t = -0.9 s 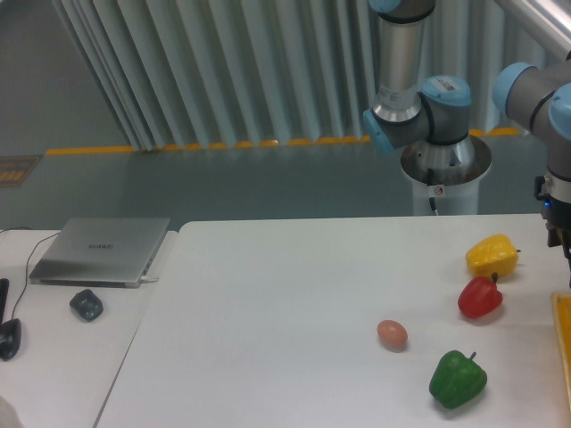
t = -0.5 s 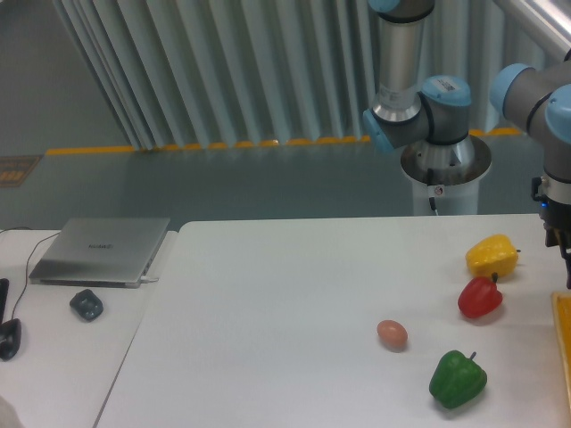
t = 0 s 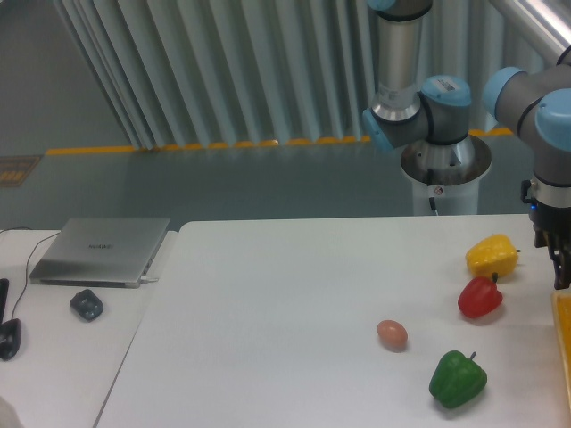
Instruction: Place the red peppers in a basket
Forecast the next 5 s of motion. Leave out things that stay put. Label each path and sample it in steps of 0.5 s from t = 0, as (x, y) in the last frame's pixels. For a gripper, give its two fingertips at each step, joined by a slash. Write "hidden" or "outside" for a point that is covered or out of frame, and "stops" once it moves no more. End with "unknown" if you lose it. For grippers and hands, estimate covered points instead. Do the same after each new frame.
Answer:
red bell pepper: (480, 298) (480, 298) (480, 298) (480, 298) (480, 298) (480, 298) (480, 298) (479, 298) (478, 298) (482, 294) (499, 285)
gripper: (564, 284)/(543, 246) (543, 284)/(521, 248) (527, 283)/(492, 250) (501, 295)/(464, 263) (505, 300)/(468, 268) (497, 307)/(461, 275) (500, 308)/(464, 276) (495, 309)/(460, 277) (492, 304)/(469, 283) (491, 299)/(475, 284) (510, 289)/(493, 274)

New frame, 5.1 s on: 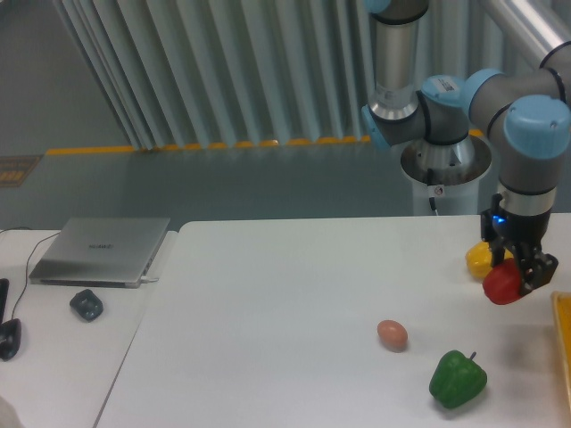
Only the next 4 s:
gripper: (517, 287)/(500, 271) outside/(564, 293) outside outside outside outside outside/(556, 274) (529, 304)/(502, 267) unknown

